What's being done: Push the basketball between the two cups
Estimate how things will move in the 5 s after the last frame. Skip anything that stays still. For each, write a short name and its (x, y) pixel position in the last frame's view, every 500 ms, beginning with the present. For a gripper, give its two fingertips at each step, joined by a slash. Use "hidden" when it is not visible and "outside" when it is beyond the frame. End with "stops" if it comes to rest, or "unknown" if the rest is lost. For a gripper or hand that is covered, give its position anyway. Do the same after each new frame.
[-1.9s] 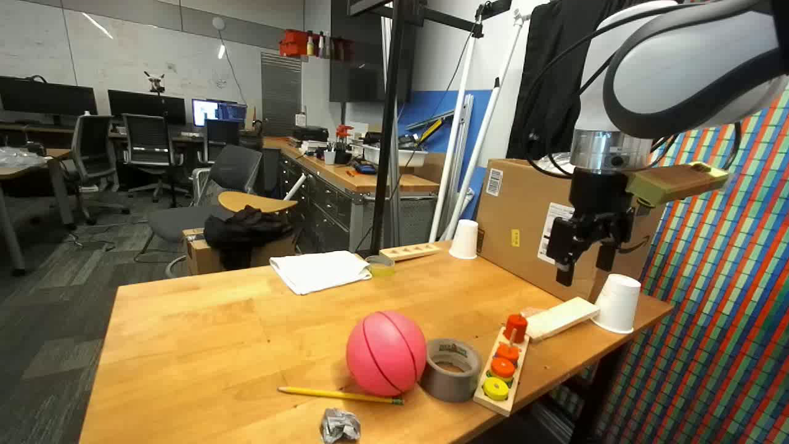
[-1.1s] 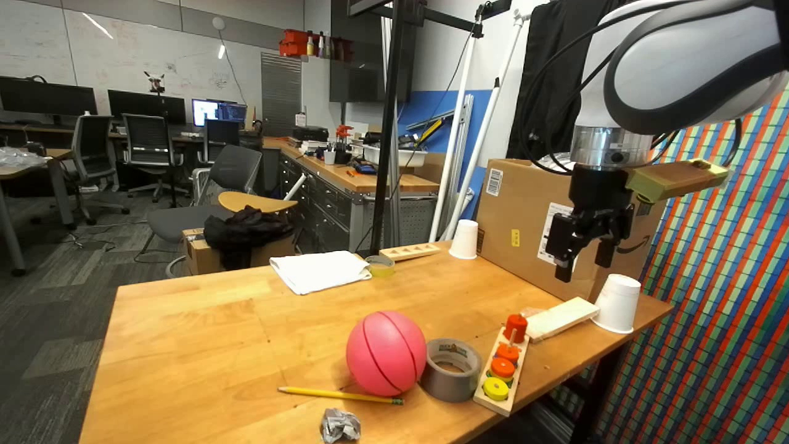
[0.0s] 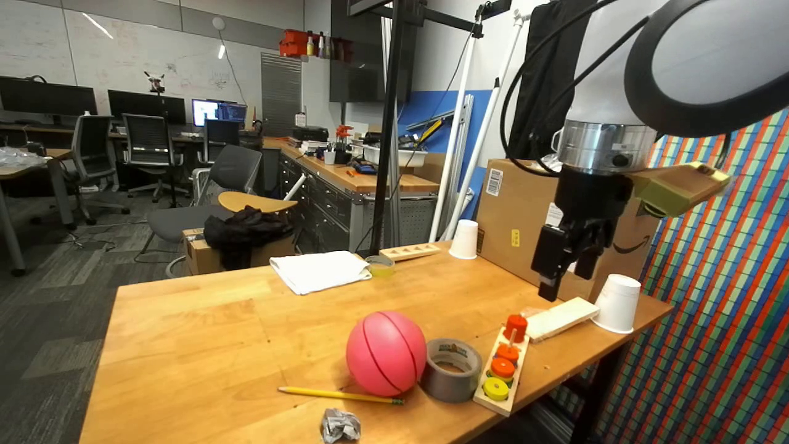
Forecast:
pink basketball: (386, 353) (386, 353) (386, 353) (386, 353) (387, 353) (391, 346) (424, 312) (476, 298) (517, 287) (520, 280) (482, 276)
gripper: (582, 275)/(549, 296) (495, 270)/(467, 311) (355, 271)/(325, 323) (321, 348)/(313, 406) (381, 378)/(401, 426) (402, 369)/(422, 404) (459, 266)/(473, 288) (475, 236)/(485, 261) (441, 273)/(456, 309) (456, 295)/(473, 333) (451, 287)/(464, 324)

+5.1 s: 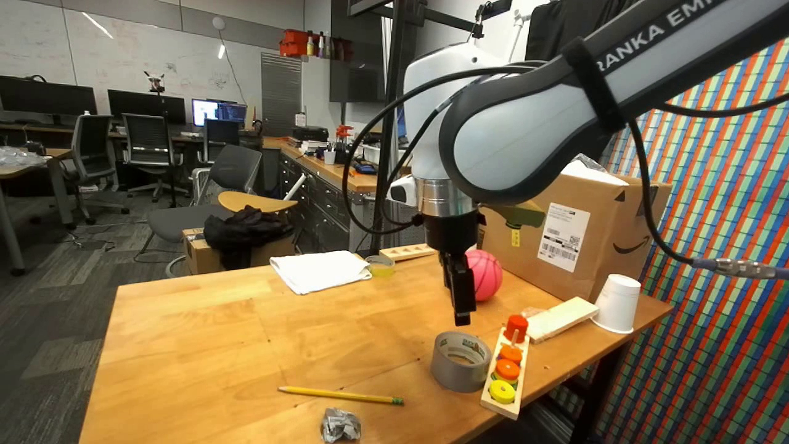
pink basketball: (476, 275) (435, 274) (434, 273) (466, 276) (501, 279) (500, 280) (486, 278) (499, 272) (511, 267) (498, 266) (468, 269)
gripper: (451, 285)/(463, 322) (425, 276)/(432, 307) (392, 257)/(401, 283) (392, 256)/(410, 276) (431, 263)/(455, 276) (443, 263)/(468, 275) (451, 266)/(476, 277) (482, 238)/(508, 249) (499, 214)/(525, 227) (487, 213)/(510, 229) (458, 205)/(481, 223)

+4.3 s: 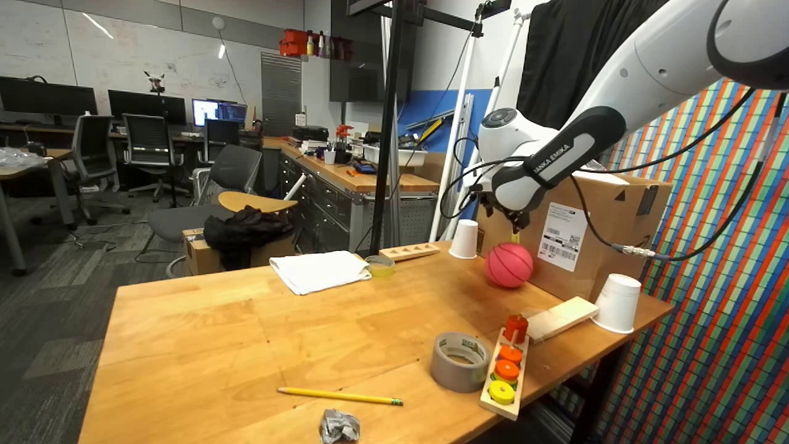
pink basketball: (508, 265) (478, 268) (448, 270) (420, 272) (412, 264) (427, 254) (443, 248) (450, 249) (453, 255) (462, 255) (471, 255)
gripper: (491, 216)/(516, 230) (470, 203)/(492, 222) (450, 228)/(474, 243) (433, 246)/(461, 258) (411, 243)/(443, 254) (409, 239)/(439, 250) (404, 240)/(429, 252) (410, 240)/(428, 253) (414, 248)/(429, 260) (436, 241)/(449, 254) (467, 222)/(483, 238)

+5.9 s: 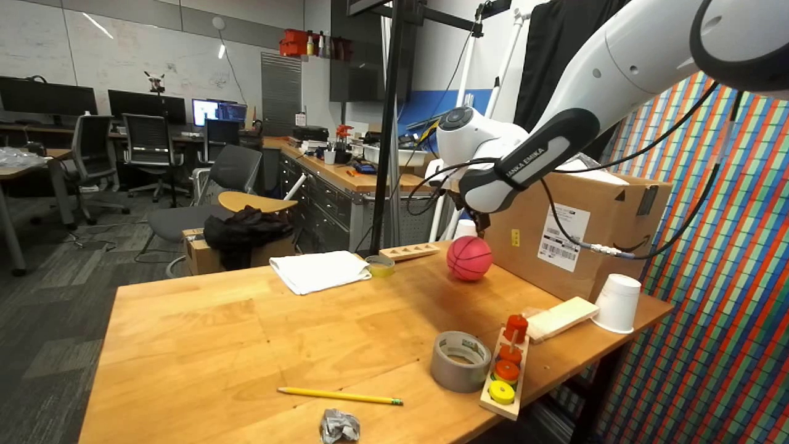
pink basketball: (469, 258) (452, 266) (444, 268) (444, 263) (446, 257) (445, 258) (446, 263) (452, 266) (471, 263) (489, 261) (486, 267)
gripper: (460, 209)/(479, 229) (430, 217)/(448, 239) (412, 240)/(433, 256) (408, 244)/(432, 258) (413, 238)/(436, 254) (413, 247)/(433, 261) (416, 258)/(433, 270) (438, 252)/(452, 264) (489, 233)/(509, 248) (495, 198)/(515, 217) (459, 196)/(475, 219)

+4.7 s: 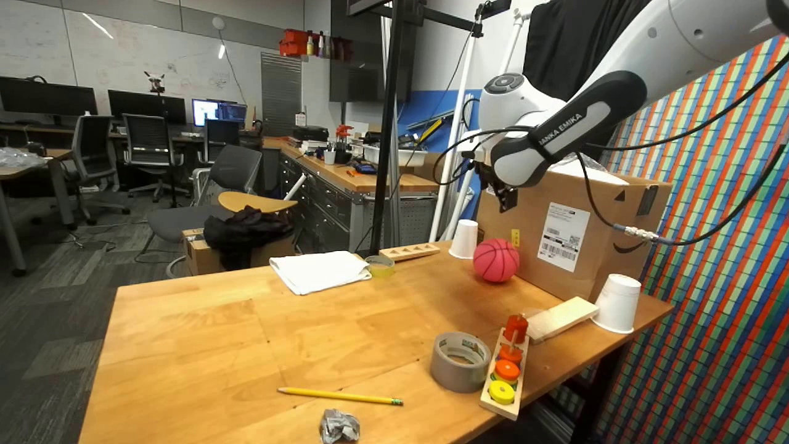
pink basketball: (496, 260) (481, 270) (467, 280) (457, 286) (462, 274) (465, 264) (462, 262) (471, 263) (488, 267) (504, 270) (520, 291)
gripper: (485, 189)/(503, 210) (448, 211)/(465, 232) (433, 244)/(456, 259) (437, 254)/(463, 265) (433, 255)/(460, 265) (419, 251)/(446, 262) (420, 259)/(445, 271) (433, 263)/(457, 275) (466, 234)/(491, 248) (484, 182)/(510, 201) (473, 191)/(496, 212)

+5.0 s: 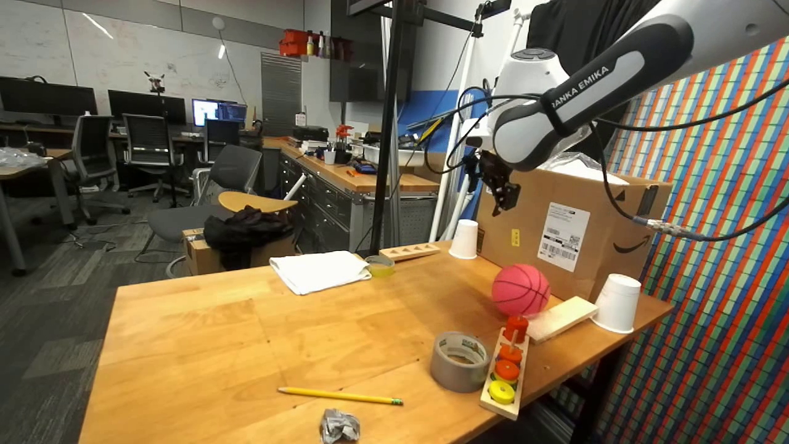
pink basketball: (520, 291) (488, 283) (477, 280) (498, 286) (520, 289) (518, 283) (514, 277) (509, 271) (504, 265) (484, 267) (475, 273)
gripper: (473, 191)/(496, 212) (449, 224)/(474, 242) (443, 233)/(472, 248) (434, 243)/(467, 259) (449, 266)/(478, 281) (459, 274)/(488, 289) (467, 280)/(496, 294) (478, 254)/(505, 271) (473, 224)/(498, 243) (472, 222)/(496, 243) (432, 211)/(454, 236)

